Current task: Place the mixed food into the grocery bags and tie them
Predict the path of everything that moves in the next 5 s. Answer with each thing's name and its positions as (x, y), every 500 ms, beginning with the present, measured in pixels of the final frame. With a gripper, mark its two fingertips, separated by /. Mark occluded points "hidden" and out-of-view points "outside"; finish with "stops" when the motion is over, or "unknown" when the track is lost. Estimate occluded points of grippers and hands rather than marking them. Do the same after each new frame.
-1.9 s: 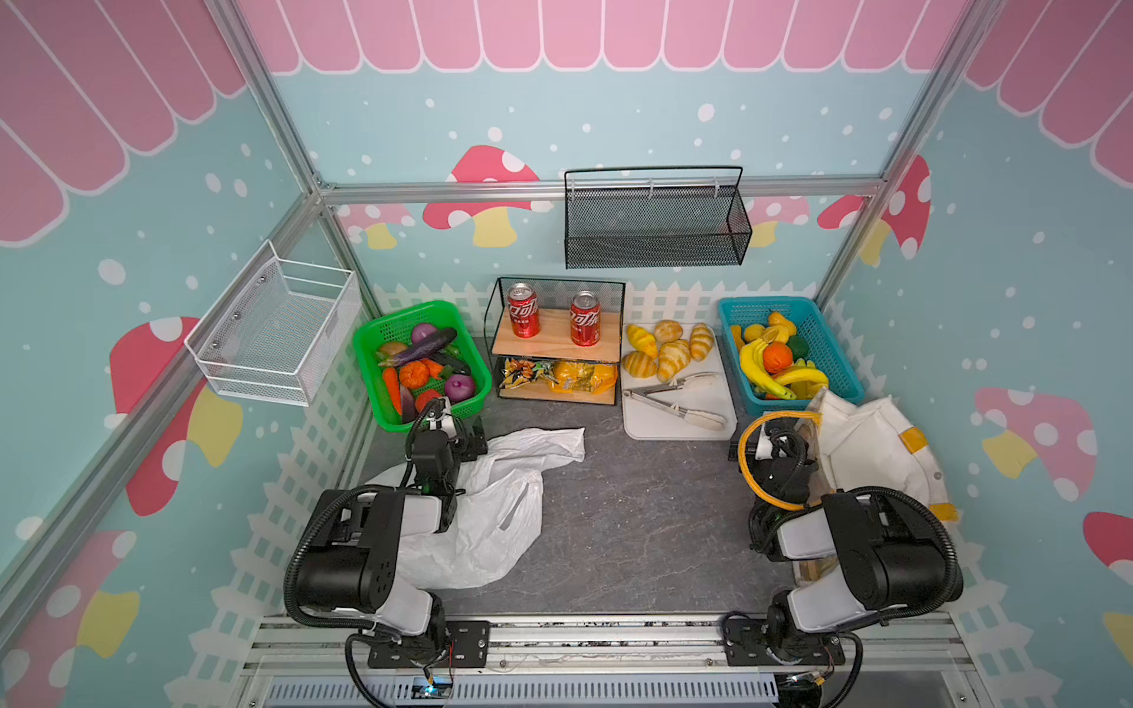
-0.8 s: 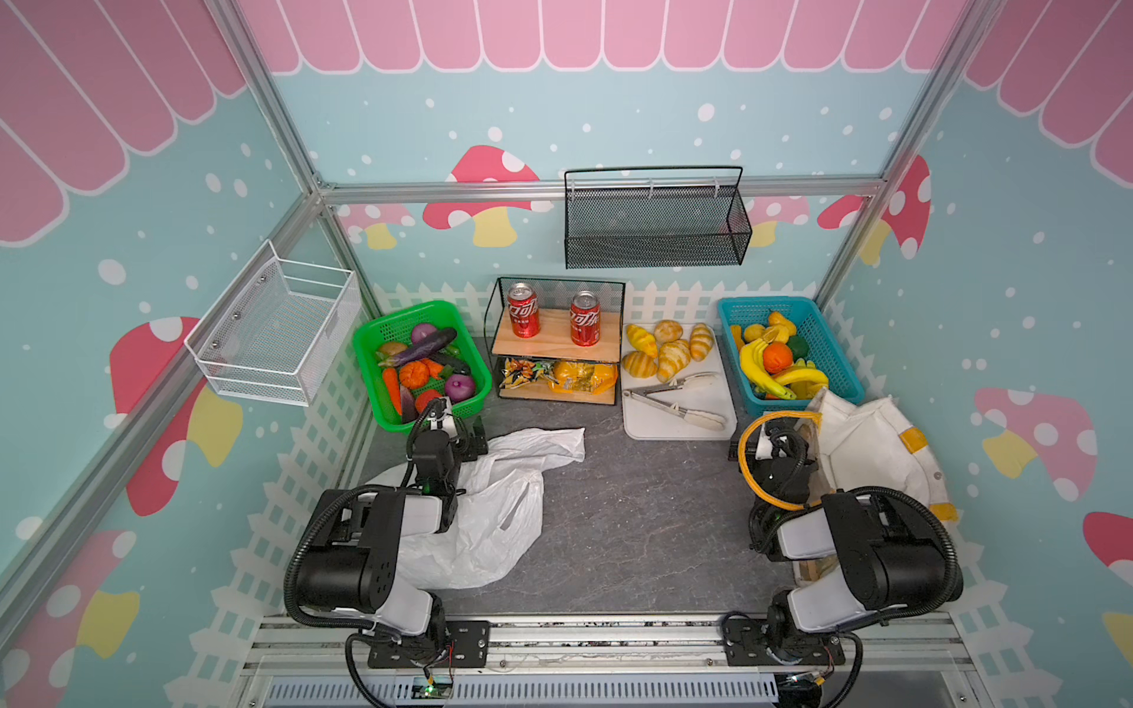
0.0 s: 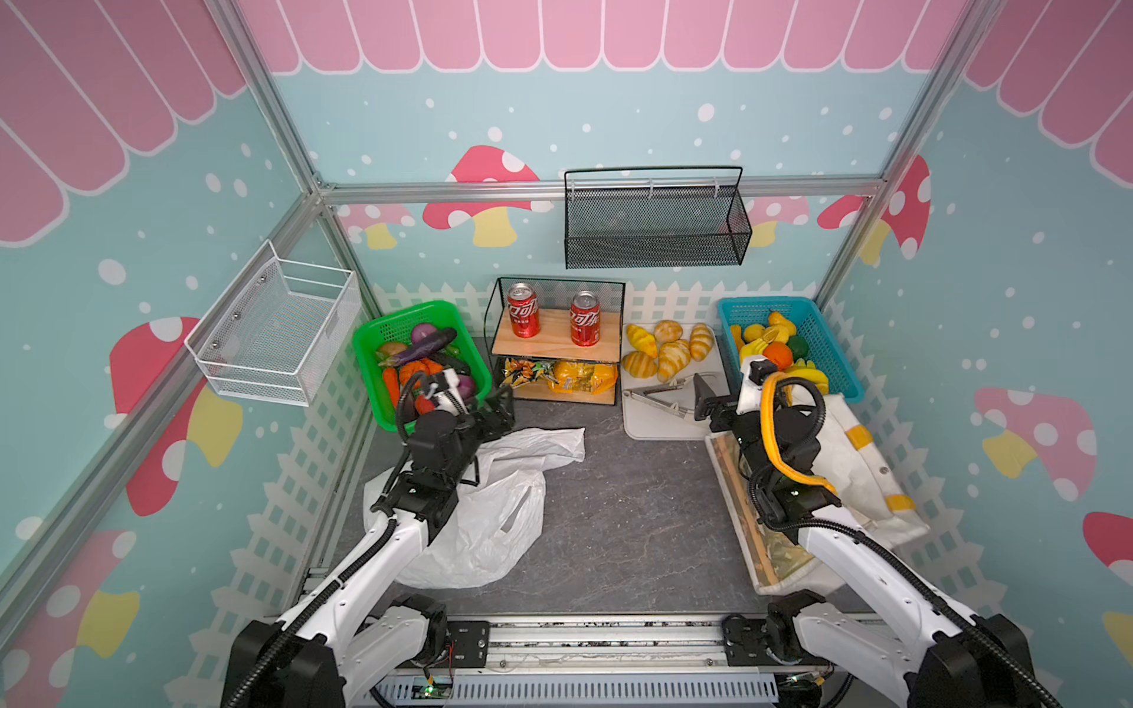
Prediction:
canvas tote bag with yellow handles: (816, 496) (790, 496) (787, 494) (787, 494) (788, 494) (793, 492) (782, 478) (732, 487) (689, 495) (670, 493) (665, 489)
robot's left gripper: (477, 398)/(509, 388) (571, 433)/(605, 437) (612, 457)/(641, 468) (673, 452)/(689, 501) (721, 452)/(720, 479) (743, 433)/(743, 434) (720, 383)/(721, 384) (625, 382)/(625, 384) (579, 407)/(580, 408) (568, 406)/(570, 407) (511, 406)/(549, 423)
robot's right gripper: (702, 373)/(747, 371) (684, 411)/(726, 407) (664, 456)/(695, 452) (660, 457)/(689, 452) (657, 459)/(686, 454) (659, 472)/(688, 465) (634, 517)/(656, 498) (654, 482)/(670, 453) (687, 409)/(729, 407) (722, 451)/(734, 452) (695, 414)/(697, 413)

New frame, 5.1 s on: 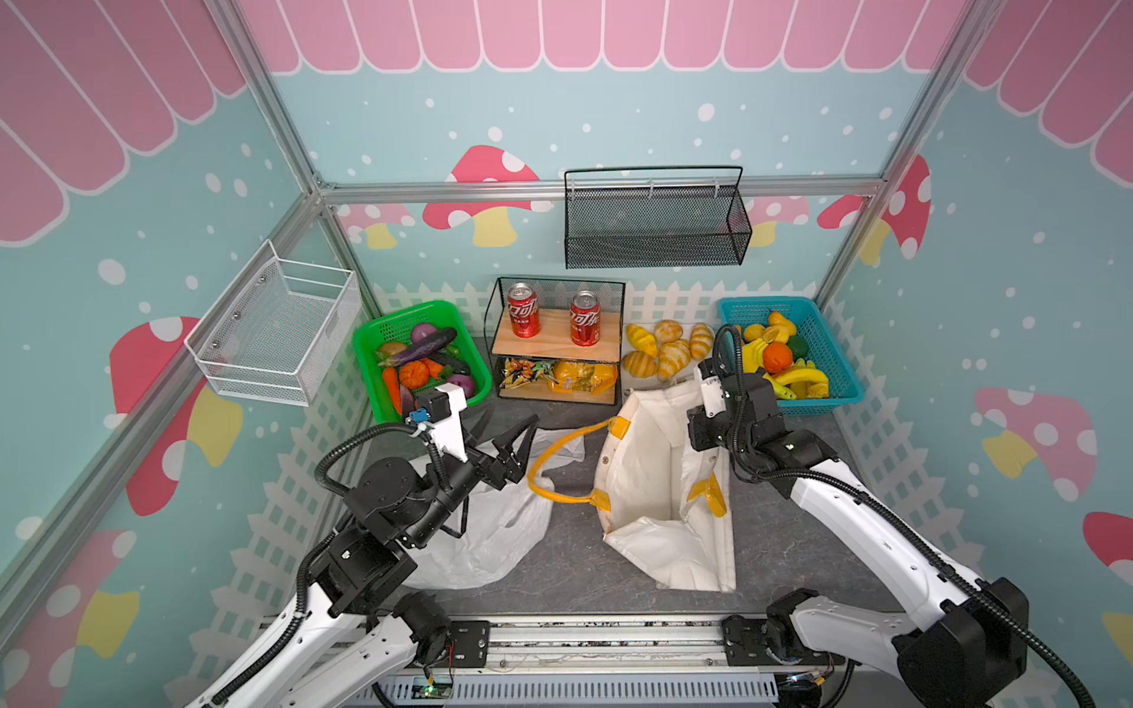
black snack packet: (528, 373) (528, 373) (528, 373) (528, 373) (530, 377) (537, 387) (568, 416) (615, 457) (662, 497) stops
robot's left gripper: (499, 402)/(538, 417) (501, 386)/(533, 381) (514, 396)/(541, 376) (523, 386)/(544, 363) (532, 371)/(539, 363) (534, 380)/(534, 380) (552, 426)/(552, 426) (620, 479)/(620, 480) (657, 494)/(660, 504) (572, 413)/(604, 433) (528, 396)/(560, 391)

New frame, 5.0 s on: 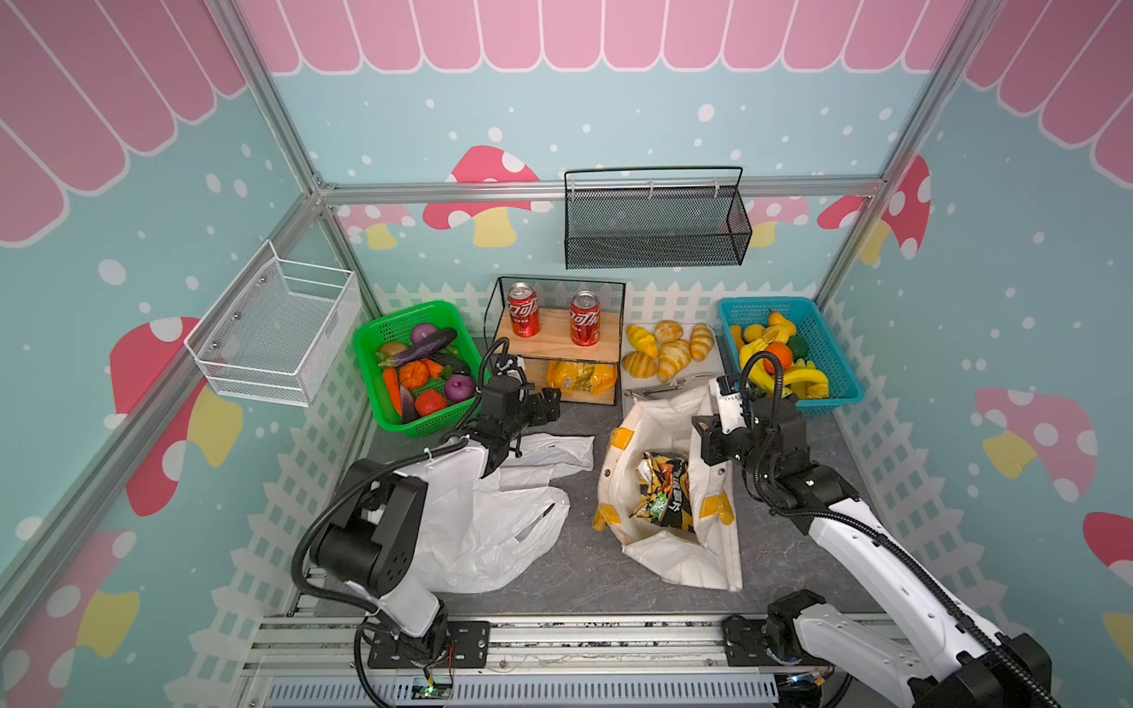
robot's left gripper: (528, 396)/(560, 391) (541, 386)/(566, 374) (549, 384)/(571, 370) (554, 378)/(572, 362) (560, 371)/(562, 369) (552, 374)/(552, 374) (555, 377)/(560, 374) (539, 388)/(554, 376) (531, 389)/(553, 371) (542, 386)/(558, 373) (548, 377)/(551, 375)

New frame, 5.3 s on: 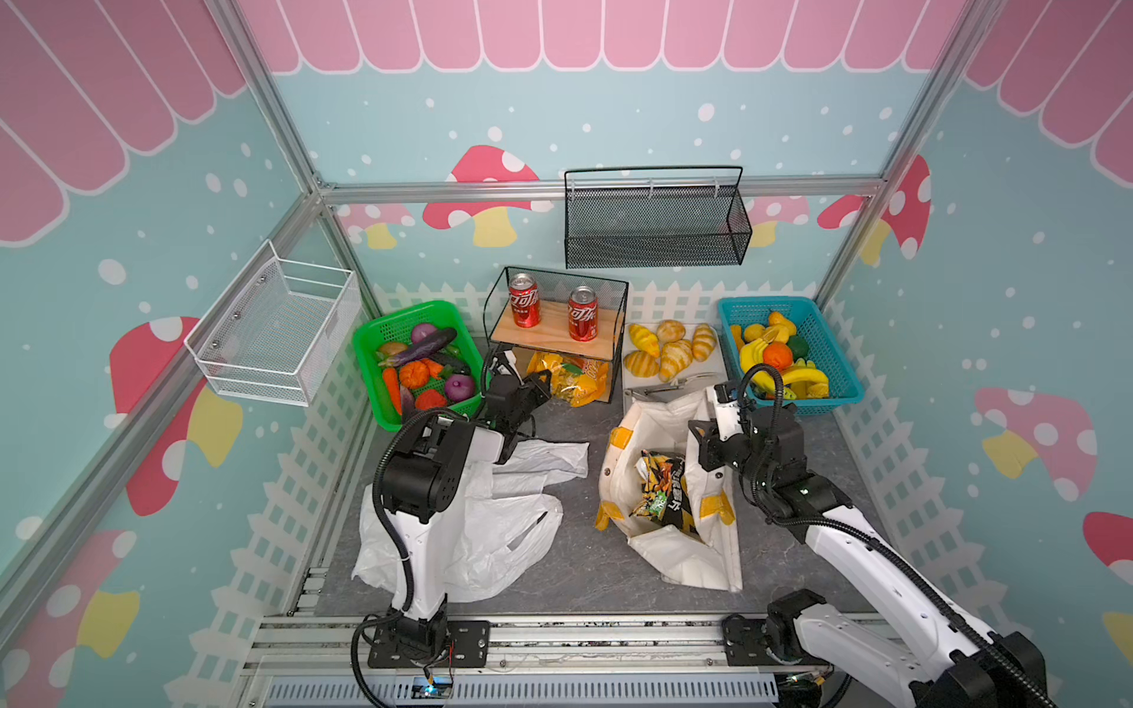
canvas tote bag with yellow handles: (671, 489) (671, 489) (671, 489) (671, 485) (680, 474) (678, 474) (699, 481) (717, 485) stops
black snack packet: (664, 490) (663, 490) (662, 490) (664, 492) (674, 485) (671, 487) (678, 496) hidden (692, 506) stops
yellow snack packet: (568, 377) (571, 386) (589, 402) (646, 456) (666, 457) (657, 458) (676, 478) stops
robot's left gripper: (549, 372)/(550, 372) (555, 386)/(555, 386) (566, 400)/(566, 400) (634, 446)/(634, 446) (652, 440)/(652, 440) (645, 444)/(645, 445) (676, 461)/(681, 465) (648, 460)/(677, 484) (621, 497)/(633, 505) (633, 503)/(640, 508) (639, 503)/(648, 508)

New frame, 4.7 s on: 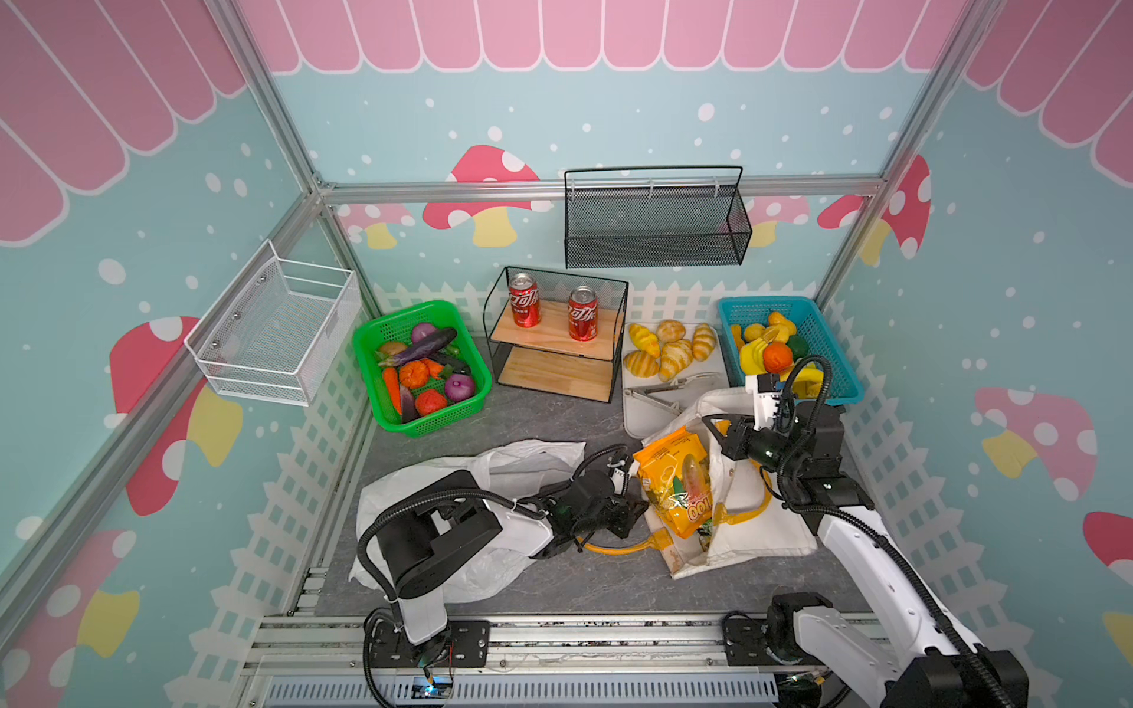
canvas tote bag with yellow handles: (720, 485) (720, 485) (724, 485) (724, 487) (702, 487) (666, 487) (635, 477) (607, 461) (611, 459) (619, 460) (644, 468)
black snack packet: (692, 506) (692, 506) (694, 506) (714, 516) (685, 519) (656, 512) (627, 494) (602, 480) (605, 482) (612, 488) (636, 511)
yellow snack packet: (676, 483) (676, 483) (680, 480) (692, 477) (693, 472) (662, 478) (635, 465) (607, 451) (607, 449) (611, 448) (632, 454)
robot's left gripper: (639, 501)/(648, 506) (641, 502)/(650, 507) (652, 498)/(657, 501) (661, 498)/(661, 498) (656, 476)/(656, 476) (613, 452)/(613, 452) (575, 439)/(576, 439) (552, 425)/(552, 425) (564, 435)/(565, 435) (579, 440)/(579, 440) (608, 462)/(608, 462)
robot's right gripper: (707, 416)/(709, 416) (708, 415)/(710, 416) (709, 415)/(710, 415) (730, 409)/(732, 409) (735, 412)/(738, 412) (693, 422)/(695, 422) (648, 409)/(650, 408) (627, 396)/(629, 396) (627, 390)/(628, 390) (633, 393)/(635, 392) (657, 392)/(659, 391)

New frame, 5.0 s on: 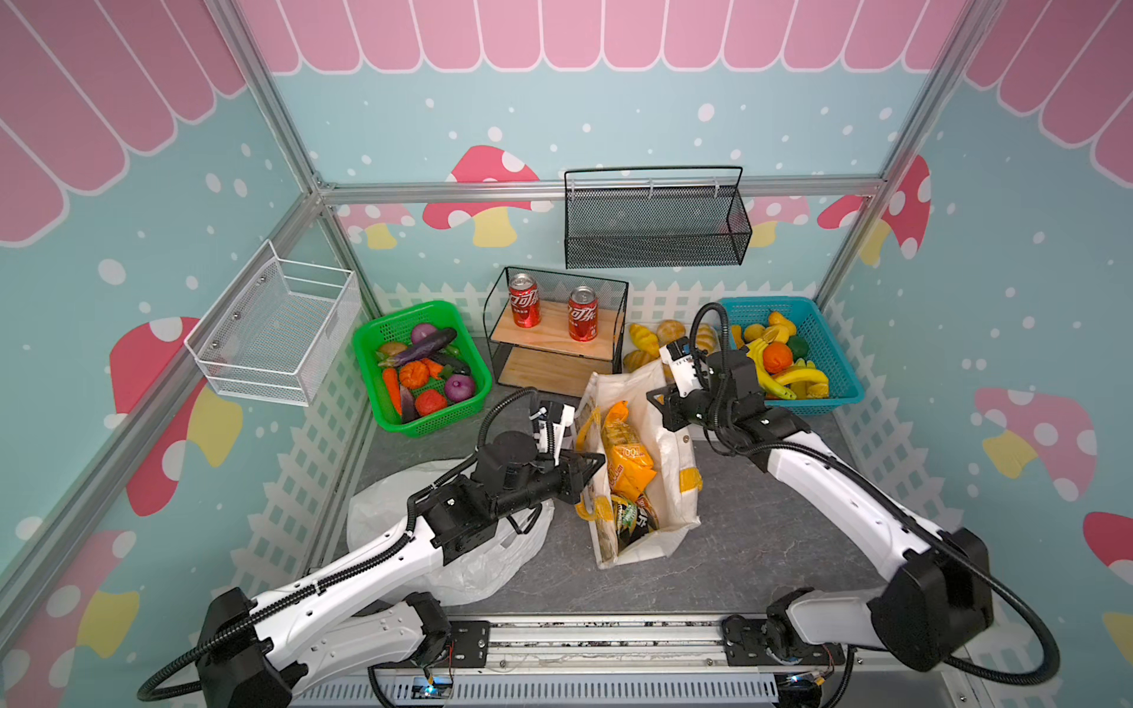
canvas tote bag with yellow handles: (639, 466) (717, 496) (743, 506) (755, 503) stops
white plastic bag: (453, 520) (453, 520) (453, 520) (453, 520) (453, 520) (453, 520) (455, 520) (462, 520) (503, 494) (561, 452) (572, 444)
black snack packet: (630, 510) (710, 533) (740, 542) (754, 539) (766, 536) stops
yellow snack packet: (627, 451) (706, 483) (736, 490) (746, 485) (752, 479) stops
robot's left gripper: (603, 458)/(603, 458) (688, 489)/(688, 489) (717, 498)/(718, 498) (734, 496)/(735, 496) (681, 463)/(706, 477) (537, 458)/(573, 466) (494, 442)/(530, 452) (468, 455)/(493, 462) (507, 435)/(508, 435) (529, 396)/(530, 396) (526, 393)/(527, 393)
robot's right gripper: (651, 391)/(653, 391) (726, 406)/(729, 405) (755, 410)/(758, 410) (775, 409)/(778, 409) (758, 394)/(794, 393) (697, 360)/(737, 349) (671, 373)/(706, 358) (666, 375)/(699, 359) (660, 384)/(689, 365) (646, 415)/(671, 389) (646, 441)/(668, 417)

